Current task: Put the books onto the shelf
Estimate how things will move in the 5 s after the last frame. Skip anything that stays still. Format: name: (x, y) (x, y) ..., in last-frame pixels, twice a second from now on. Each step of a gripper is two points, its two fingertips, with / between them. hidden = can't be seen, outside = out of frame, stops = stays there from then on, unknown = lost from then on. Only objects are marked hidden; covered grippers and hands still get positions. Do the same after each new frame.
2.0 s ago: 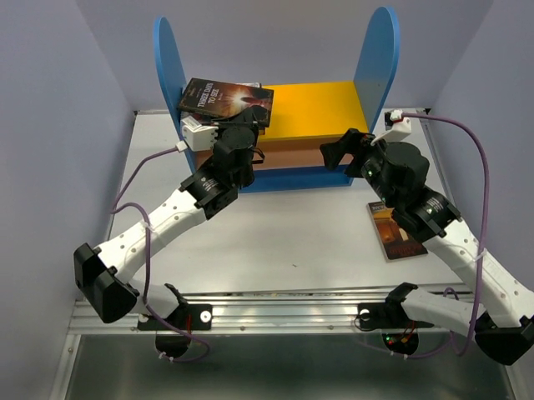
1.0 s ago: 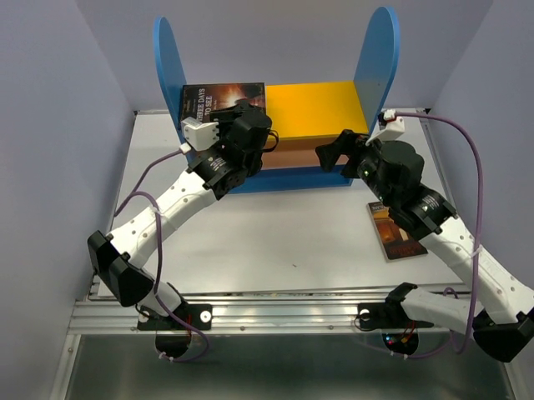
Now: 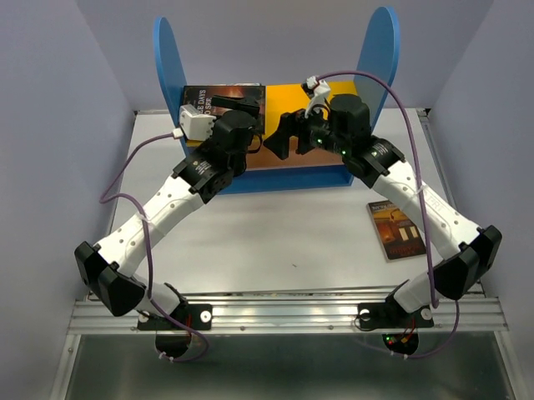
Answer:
robot's left gripper: (243, 128)/(251, 98) (242, 137)/(256, 112) (228, 155)/(247, 134) (209, 154)/(209, 154) (199, 142)/(199, 142) (201, 134)/(201, 134) (197, 128)/(197, 128) stops
robot's right gripper: (264, 143)/(286, 131) (254, 140)/(272, 129) (248, 132)/(266, 122) (246, 130)/(265, 120) (246, 130)/(265, 120) (245, 129)/(263, 119) (244, 126)/(262, 116) (244, 126)/(262, 116) (248, 132)/(266, 120) (271, 114)/(285, 108) (265, 106)/(278, 100)

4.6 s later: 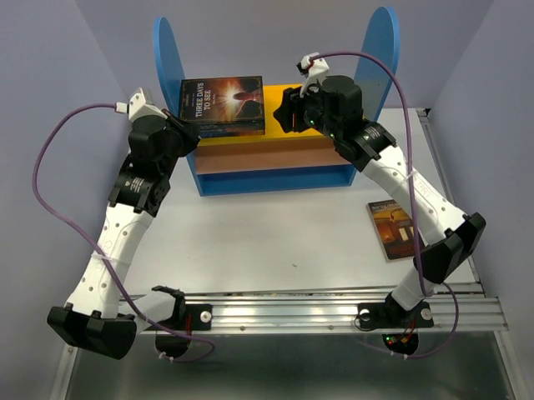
brown and orange Edward Tulane book: (397, 230) (397, 230) (397, 230) (397, 230) (397, 230) (397, 230) (397, 230) (386, 230) (367, 230) (348, 230) (332, 226)
robot's left gripper: (197, 125)/(197, 125) (199, 125)/(199, 125) (198, 126)/(198, 126) (194, 127)/(194, 127) (193, 126)/(193, 126) (187, 131)/(193, 126) (201, 186)/(222, 175) (242, 214)/(262, 209) (250, 215)/(270, 209) stops
robot's right gripper: (273, 113)/(287, 107) (263, 103)/(276, 97) (262, 103)/(275, 97) (261, 103)/(274, 97) (263, 101)/(281, 93) (279, 105)/(309, 99) (341, 183)/(371, 187) (391, 211)/(413, 230) (409, 203)/(422, 225) (367, 217)/(381, 237) (316, 234)/(337, 245)

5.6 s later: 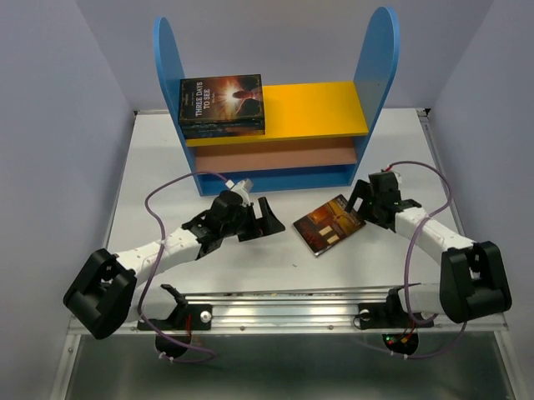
brown and orange Edward Tulane book: (330, 225) (320, 227) (288, 233) (256, 238) (249, 239) (247, 237) (250, 231) (255, 209) (252, 202) (249, 188) (250, 164)
robot's left gripper: (263, 232)/(284, 227) (265, 236)/(285, 232) (242, 250)/(262, 240) (233, 269)/(248, 251) (235, 259)/(243, 245) (236, 256)/(244, 242) (235, 256)/(247, 237) (239, 246)/(253, 229) (250, 225)/(259, 218) (255, 220)/(256, 219) (255, 183)/(257, 183)
robot's right gripper: (346, 209)/(371, 219) (326, 217)/(348, 223) (285, 246)/(307, 245) (262, 220)/(283, 210) (255, 232)/(272, 222) (257, 237)/(264, 233) (264, 235)/(264, 235) (271, 214)/(271, 214) (269, 208)/(269, 208) (266, 203)/(277, 203) (315, 176)/(341, 180)

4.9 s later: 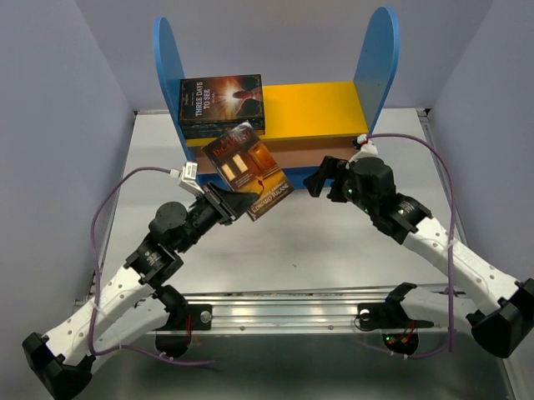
brown and orange Edward Tulane book: (248, 171) (249, 129) (230, 103) (223, 96) stops
robot's left gripper: (254, 194)/(256, 193) (275, 140)/(278, 140) (249, 110)/(251, 106) (246, 106)/(247, 96) (246, 114)/(250, 87) (247, 115)/(252, 85) (248, 115)/(255, 85) (249, 123)/(261, 95) (225, 135)/(235, 111) (213, 137)/(213, 137) (195, 134)/(195, 134)
robot's right gripper: (306, 179)/(331, 182) (319, 181)/(348, 184) (318, 183)/(346, 184) (315, 185)/(343, 186) (305, 188)/(331, 187) (276, 135)/(300, 125) (260, 124)/(278, 113) (251, 117)/(268, 106) (249, 115)/(264, 106) (264, 114)/(281, 105) (283, 102)/(293, 98)

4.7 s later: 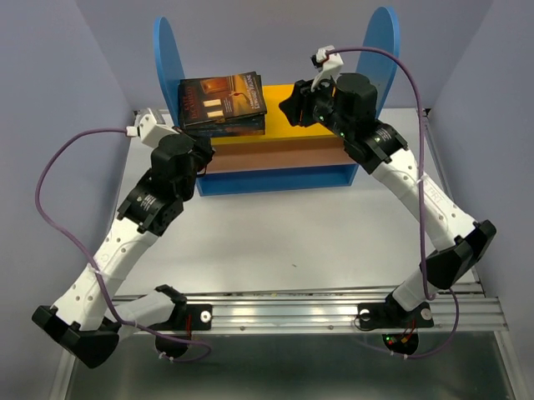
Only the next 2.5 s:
robot's left gripper: (206, 138)/(206, 138) (195, 134)/(195, 134) (184, 129)/(184, 129) (183, 126)/(183, 126) (185, 122)/(185, 122) (162, 140)/(180, 120)
robot's right gripper: (281, 102)/(294, 98) (278, 100)/(288, 97) (266, 102)/(276, 97) (260, 106)/(269, 101) (260, 107)/(268, 102) (266, 101)/(288, 94)

